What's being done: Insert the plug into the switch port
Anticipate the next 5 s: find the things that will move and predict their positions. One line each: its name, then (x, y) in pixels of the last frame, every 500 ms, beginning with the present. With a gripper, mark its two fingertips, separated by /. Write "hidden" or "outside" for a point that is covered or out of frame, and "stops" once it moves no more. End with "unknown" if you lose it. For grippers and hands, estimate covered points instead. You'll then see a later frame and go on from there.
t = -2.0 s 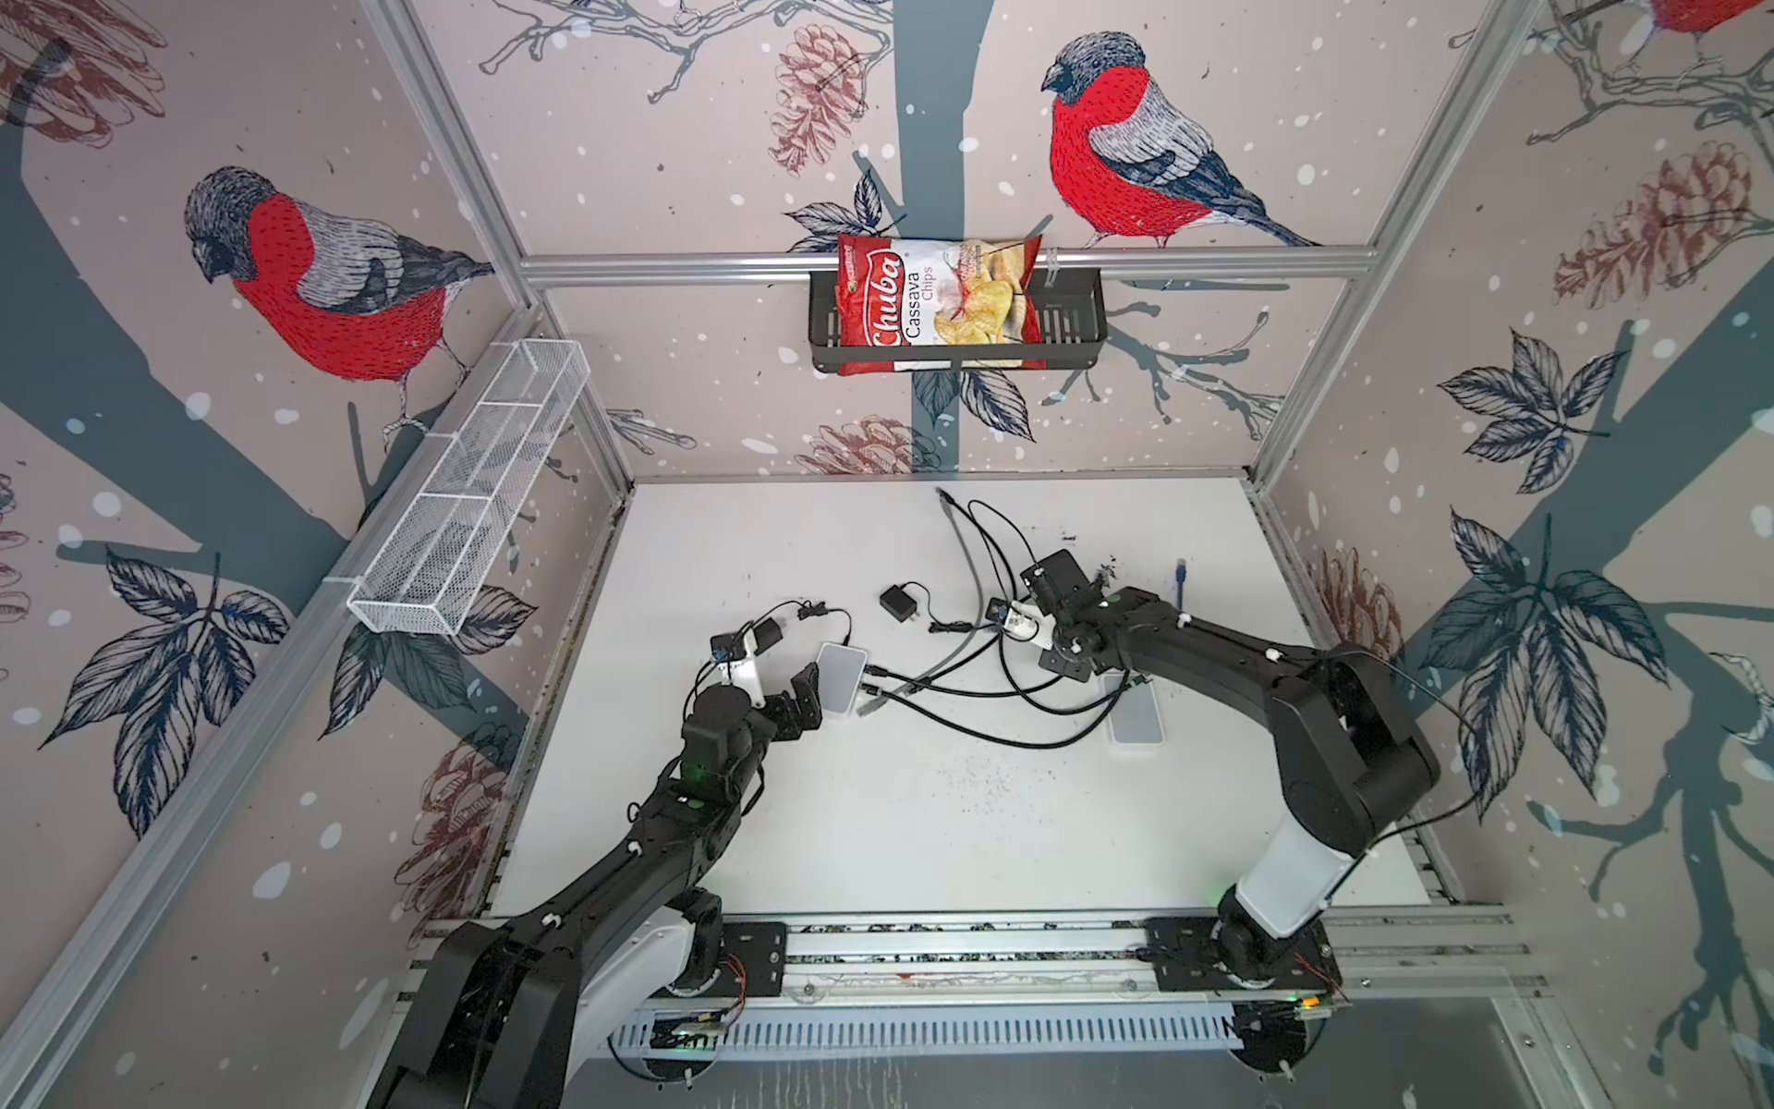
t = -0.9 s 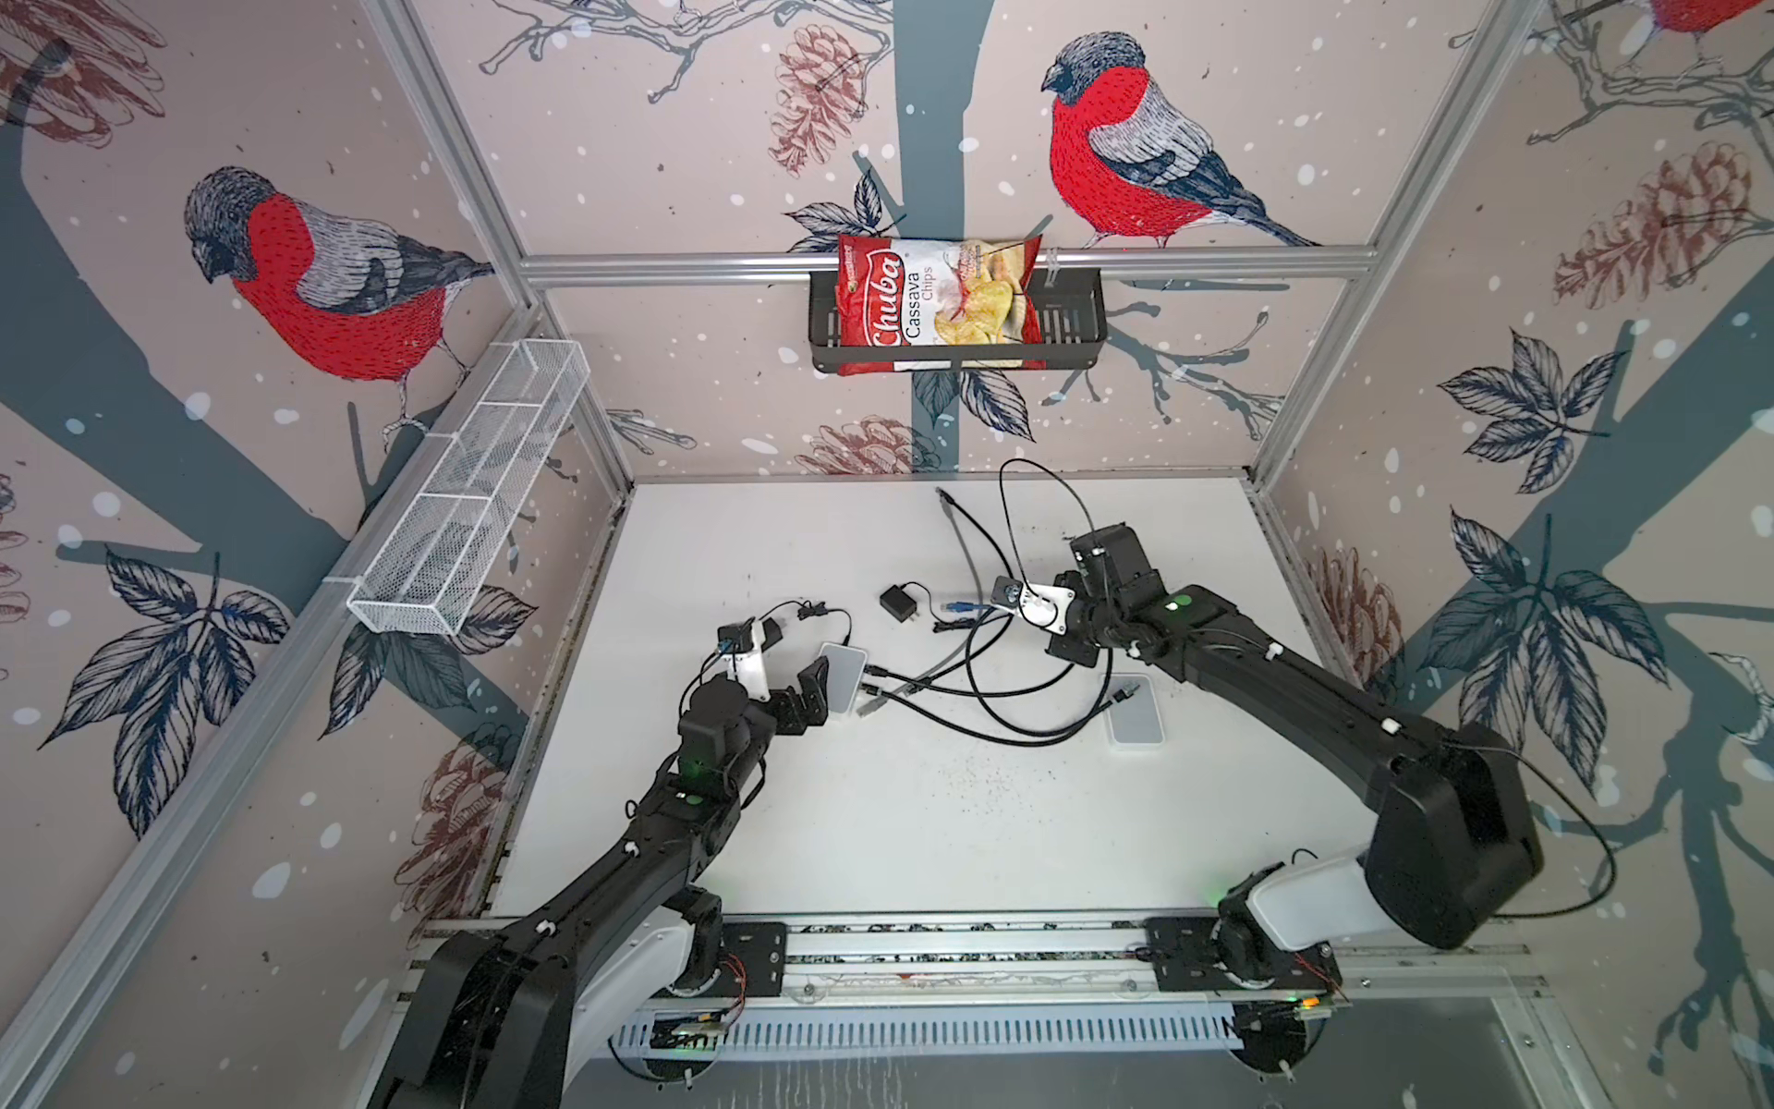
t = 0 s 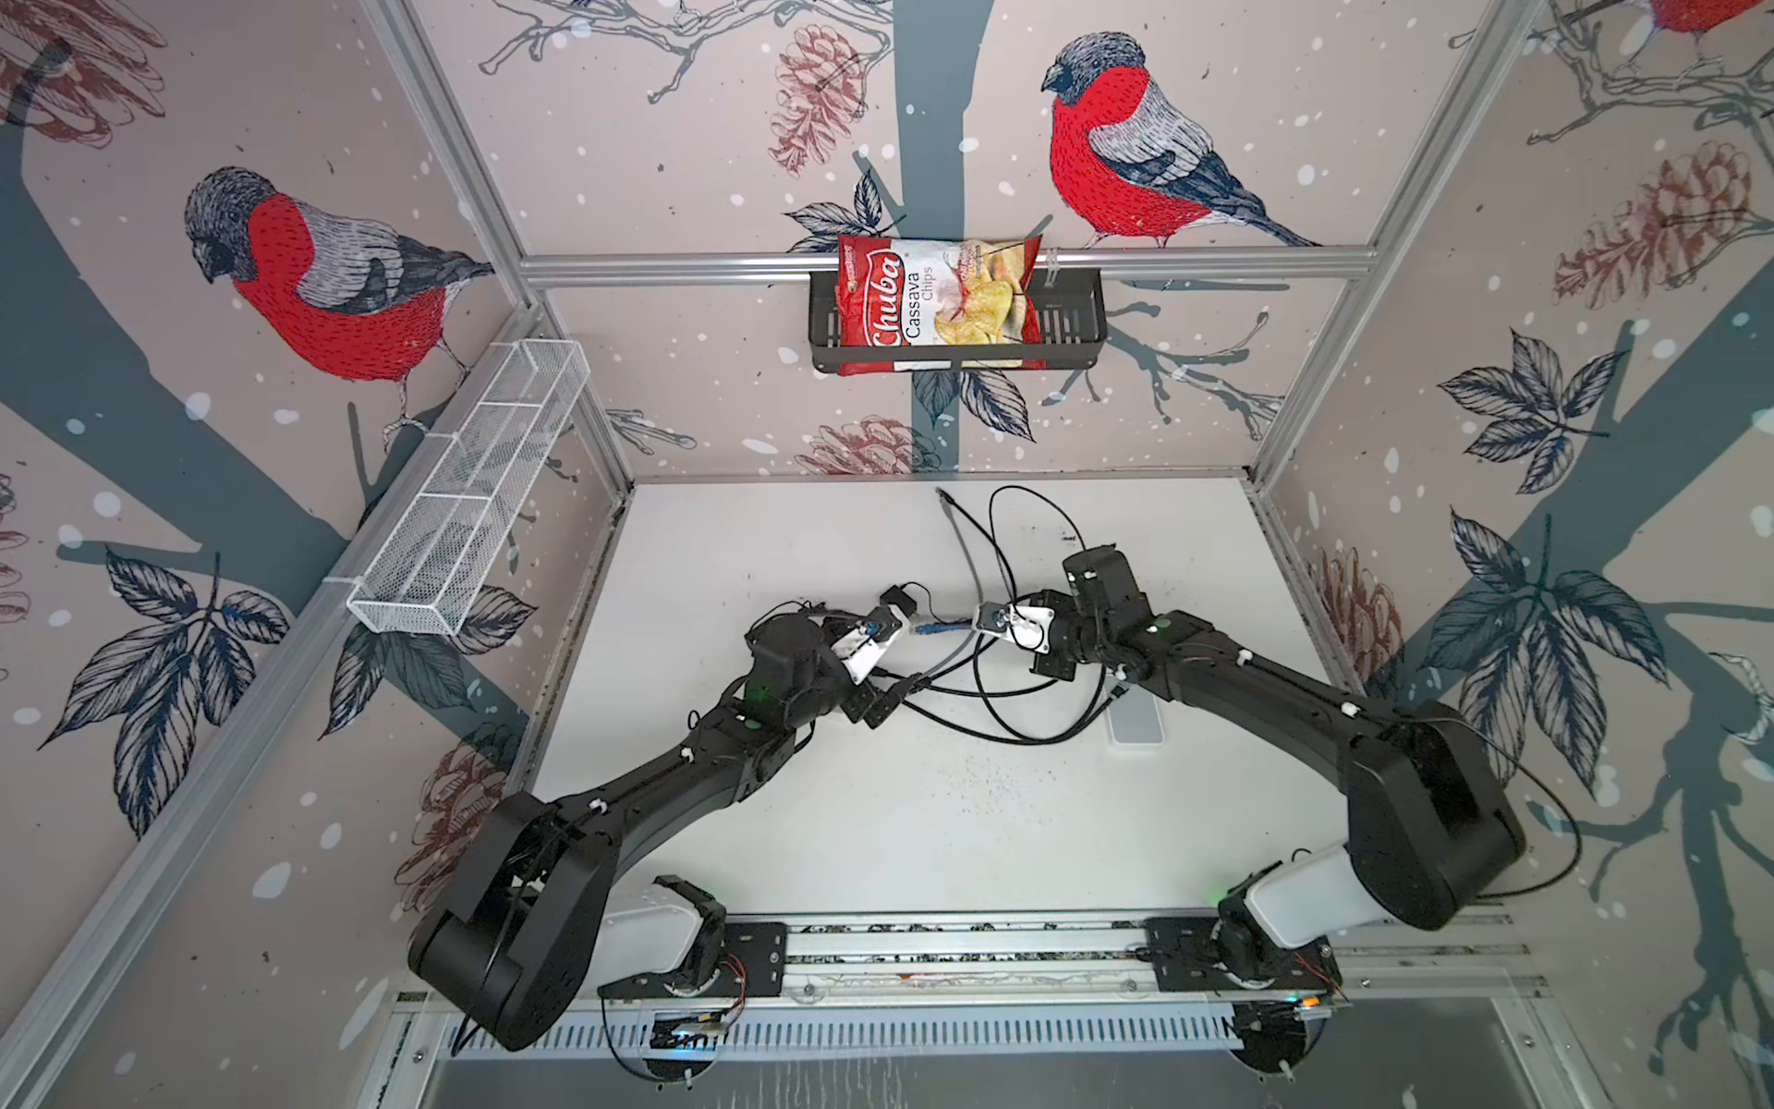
blue ethernet cable: (1051, 627) (1048, 634) (1048, 635) (1048, 635) (1048, 635) (1052, 635) (1030, 644) (1019, 648) stops
robot's left gripper: (876, 621)/(917, 673) (891, 629)/(913, 684) (909, 633)/(919, 659) (914, 642)/(917, 651) (912, 648)/(915, 656) (912, 652)/(915, 660) (911, 661)/(914, 669) stops
robot's right gripper: (1007, 634)/(1007, 632) (1003, 647)/(1003, 645) (1000, 648)/(1000, 646) (997, 646)/(998, 643) (1013, 653)/(1015, 643) (1009, 649)/(1012, 633) (944, 661)/(944, 643) (930, 667)/(929, 652) stops

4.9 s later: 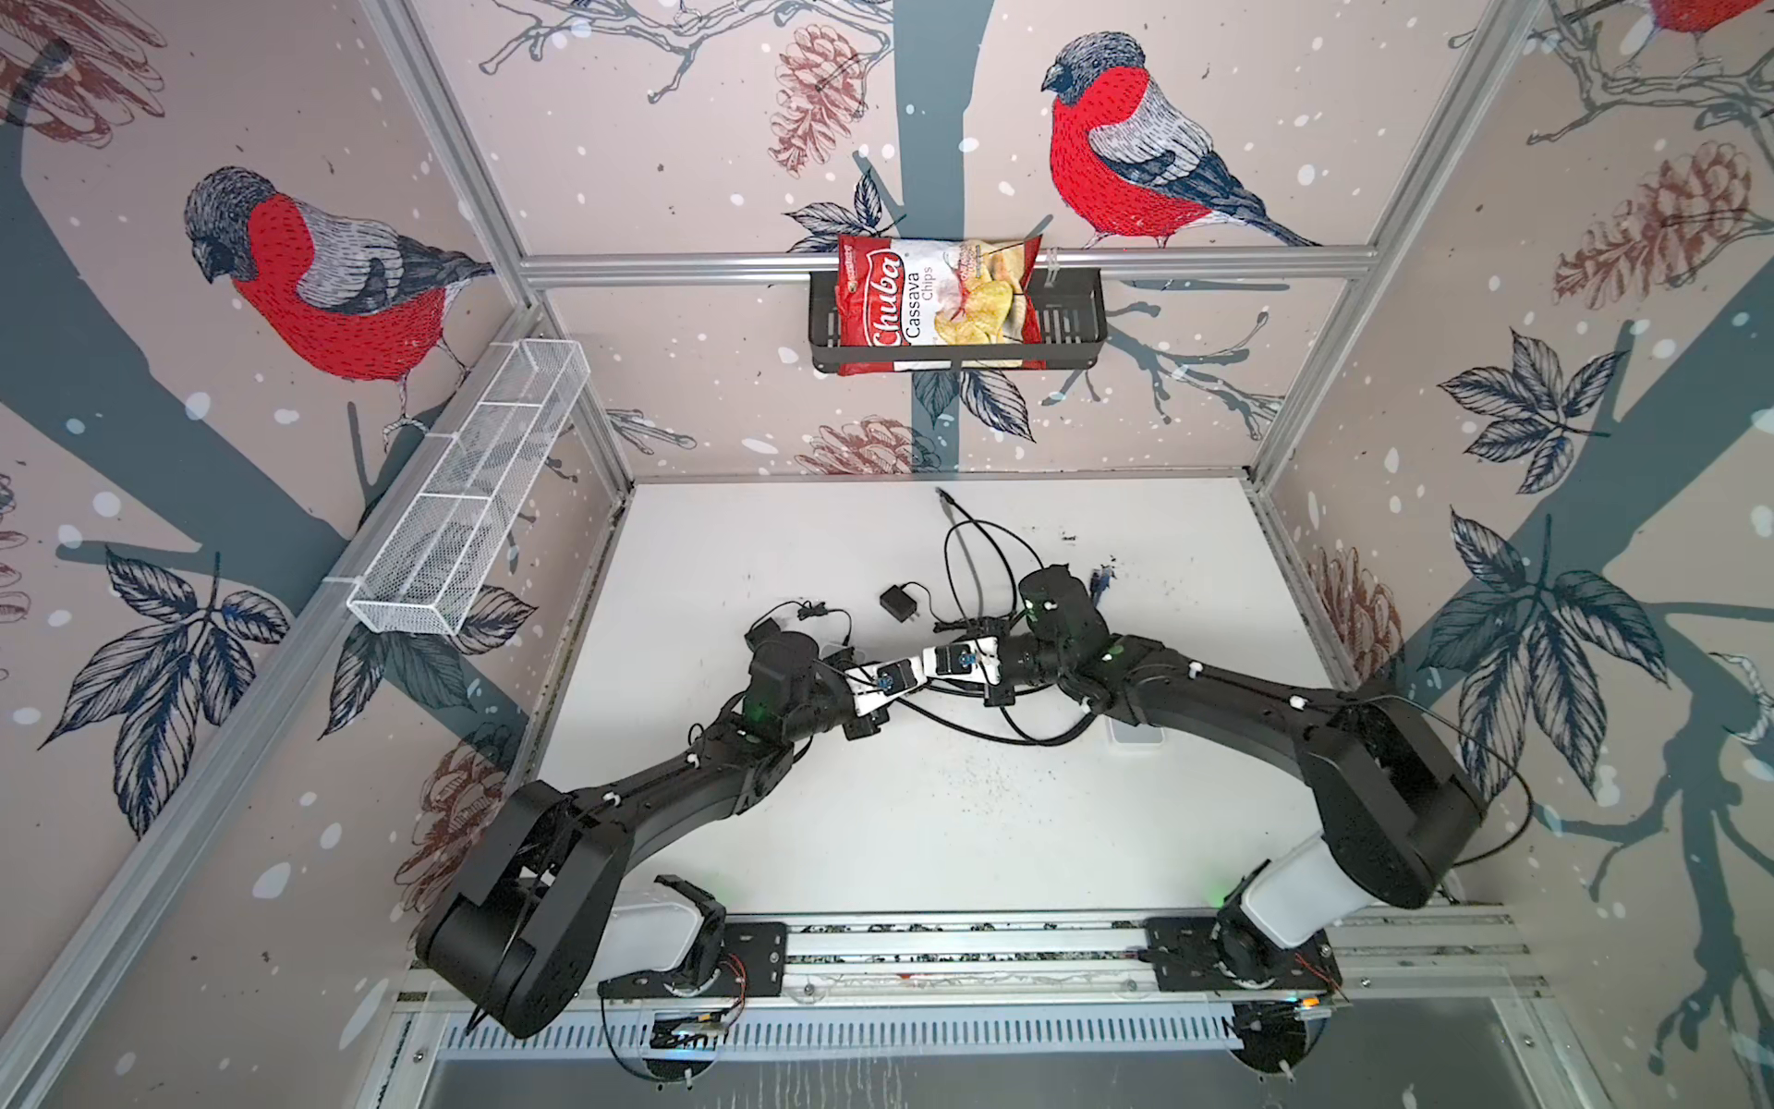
blue ethernet cable: (1015, 652) (1015, 652) (1017, 660) (1026, 684) (1026, 693) (1026, 696) (1017, 696) stops
robot's left gripper: (912, 668)/(915, 676) (912, 667)/(915, 676) (872, 610)/(916, 671) (817, 605)/(876, 628) (785, 649)/(842, 644) (777, 681)/(833, 669) (790, 683)/(844, 671) stops
robot's right gripper: (928, 675)/(928, 659) (925, 670)/(925, 666) (930, 674)/(930, 669) (927, 693)/(928, 688) (915, 707)/(916, 703) (909, 706)/(910, 702) (885, 704)/(886, 699) (882, 709)/(883, 705) (877, 707)/(878, 703) (888, 718)/(889, 714) (871, 699)/(871, 695)

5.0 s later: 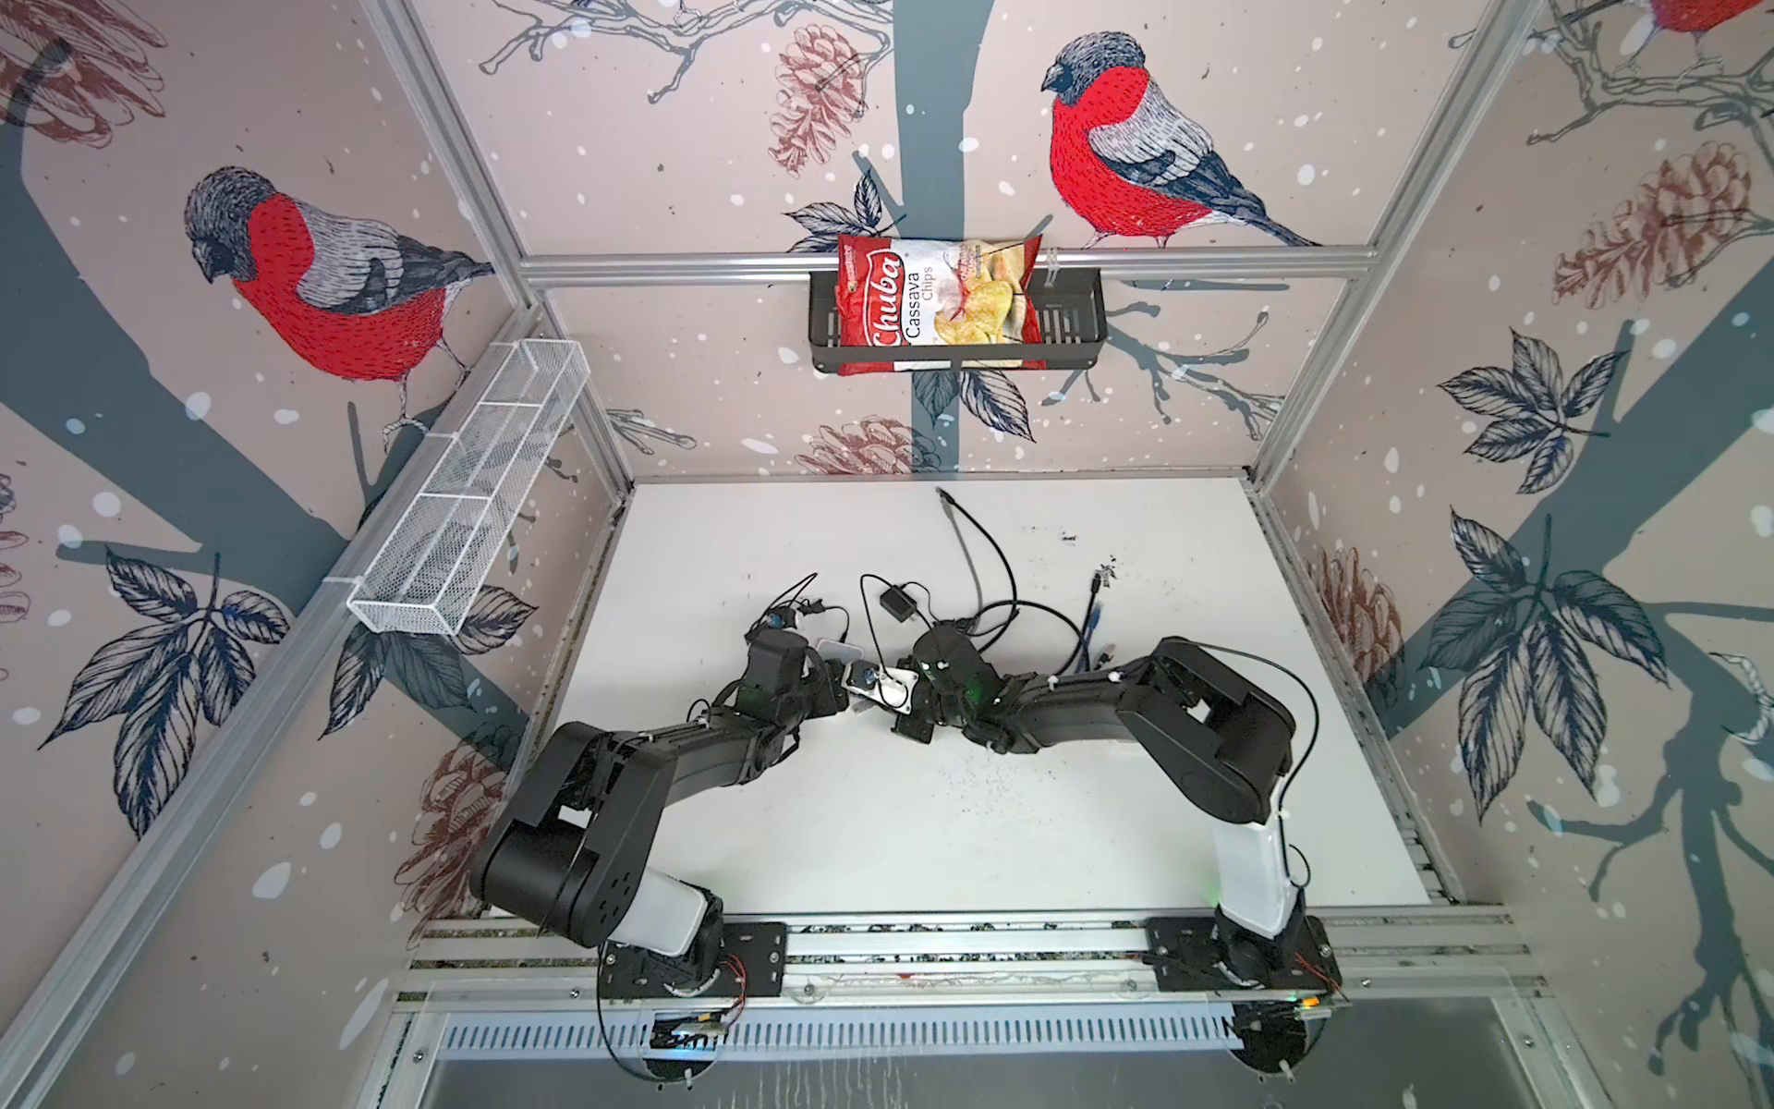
robot's left gripper: (803, 679)/(845, 671) (806, 680)/(841, 674) (805, 676)/(840, 669) (809, 667)/(843, 660) (813, 662)/(847, 656) (817, 657)/(850, 651) (817, 653)/(849, 647) (817, 655)/(848, 648) (822, 651)/(853, 644) (824, 652)/(853, 645) (830, 629)/(859, 624)

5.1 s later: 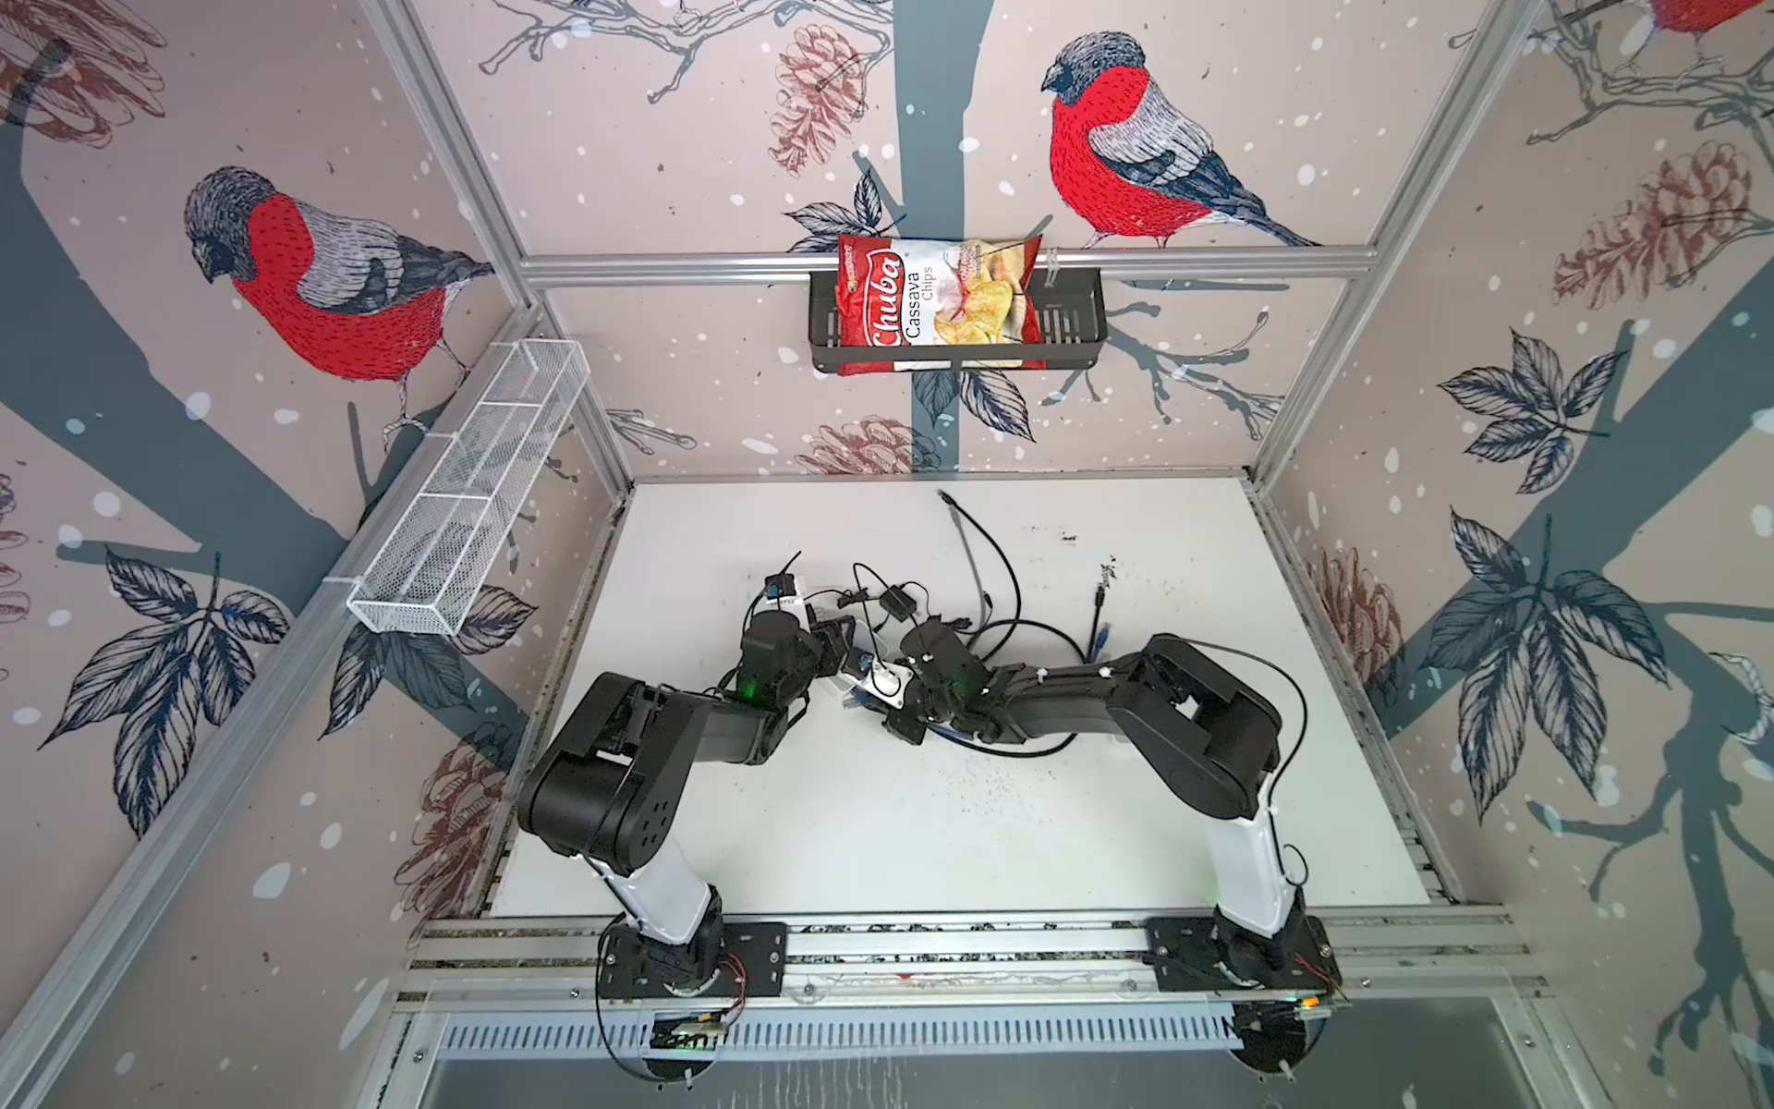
black ethernet cable: (1017, 721) (1020, 690) (1023, 663) stops
robot's left gripper: (830, 630)/(858, 624) (834, 641)/(860, 635) (832, 643)/(858, 636) (825, 639)/(855, 633) (824, 626)/(859, 627) (811, 632)/(865, 641) (776, 629)/(841, 626) (785, 624)/(848, 621) (775, 632)/(838, 628) (762, 628)/(827, 620) (747, 628)/(811, 617)
robot's right gripper: (863, 702)/(865, 699) (873, 662)/(874, 658) (888, 658)/(891, 649) (910, 615)/(920, 599) (980, 589)/(994, 583) (1060, 623)/(1077, 625) (1106, 617)/(1126, 623) (1047, 621)/(1067, 618) (970, 610)/(986, 600) (956, 633)/(968, 619) (951, 624)/(956, 618)

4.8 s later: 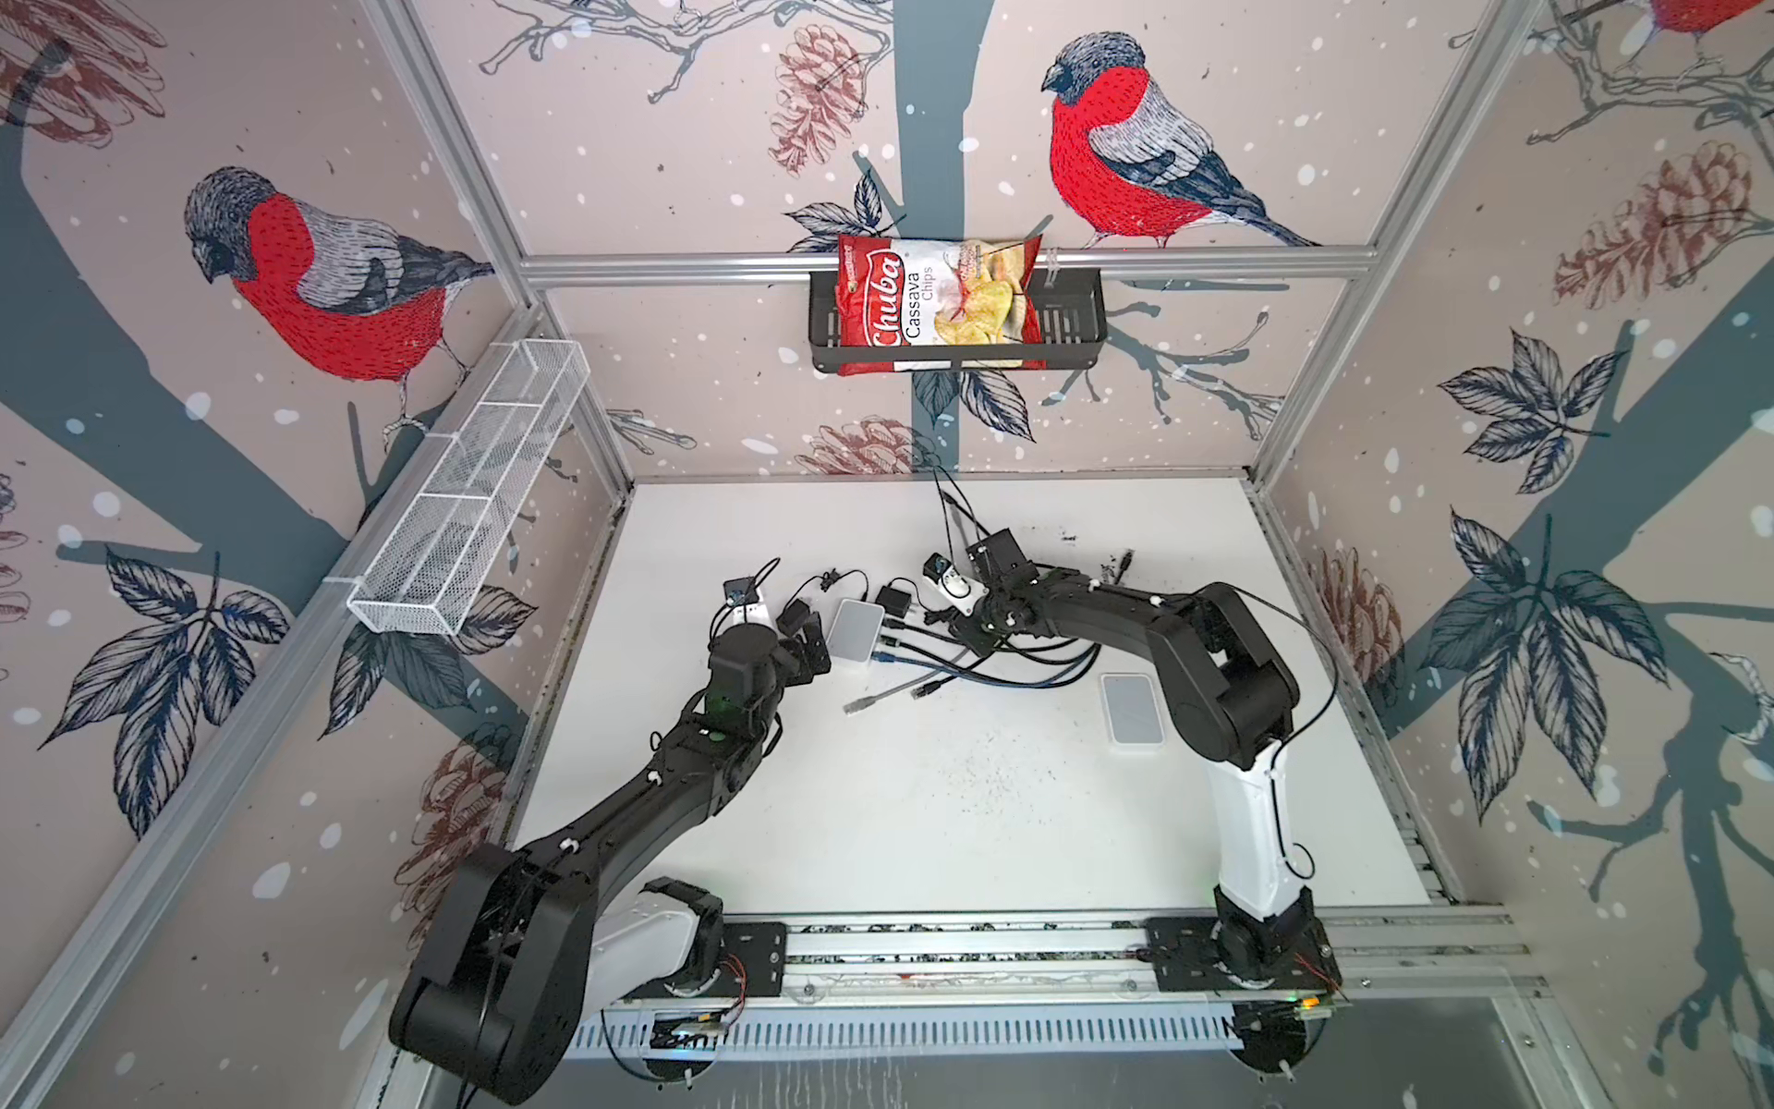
black power adapter: (895, 599) (892, 596) (916, 566) (952, 573) (969, 590) stops
robot's left gripper: (750, 627)/(815, 616) (747, 630)/(811, 618) (761, 630)/(822, 622) (829, 598)/(883, 602) (900, 595)/(951, 625) (917, 578)/(968, 608) (941, 585)/(992, 602) (955, 591)/(990, 597) (976, 601)/(983, 602) (979, 585)/(983, 585) (975, 587)/(979, 587)
robot's right gripper: (953, 632)/(963, 620) (952, 615)/(952, 615) (953, 554)/(953, 553) (986, 576)/(986, 576) (988, 619)/(988, 619) (994, 637)/(994, 637) (991, 631)/(991, 631) (988, 630)/(988, 630) (981, 626)/(981, 626) (995, 625)/(1008, 617) (997, 640)/(1012, 628)

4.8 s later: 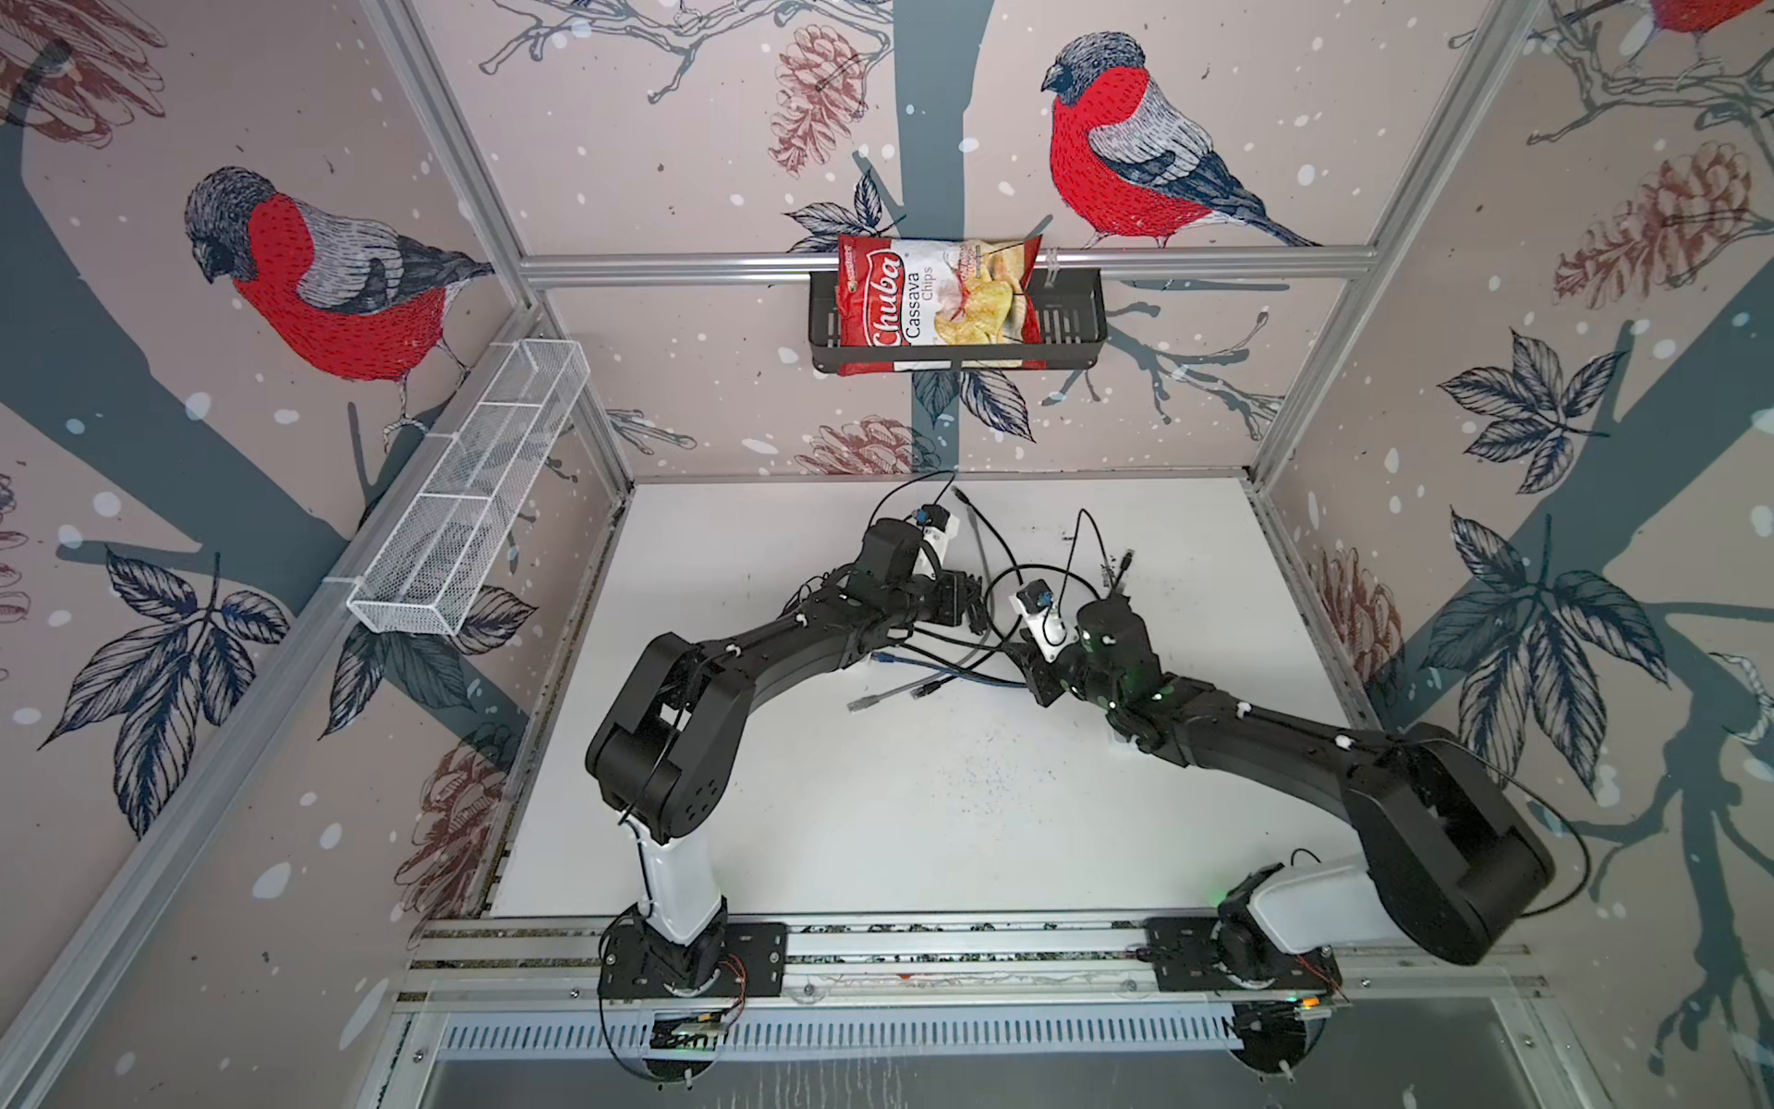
robot's left gripper: (975, 587)/(979, 588) (978, 586)/(982, 587) (981, 583)/(985, 583) (974, 581)/(978, 581) (973, 579)/(977, 579) (967, 577)/(972, 577) (938, 587)/(963, 600) (962, 635)/(981, 660) (966, 643)/(975, 654) (974, 647)/(975, 648) (968, 623)/(969, 624)
robot's right gripper: (1006, 646)/(1021, 635) (980, 640)/(996, 628) (987, 624)/(1001, 615) (978, 636)/(993, 626) (976, 634)/(990, 623) (973, 608)/(974, 608) (992, 583)/(992, 582) (990, 595)/(991, 594) (989, 602)/(989, 602) (981, 595)/(984, 594) (983, 608)/(996, 605)

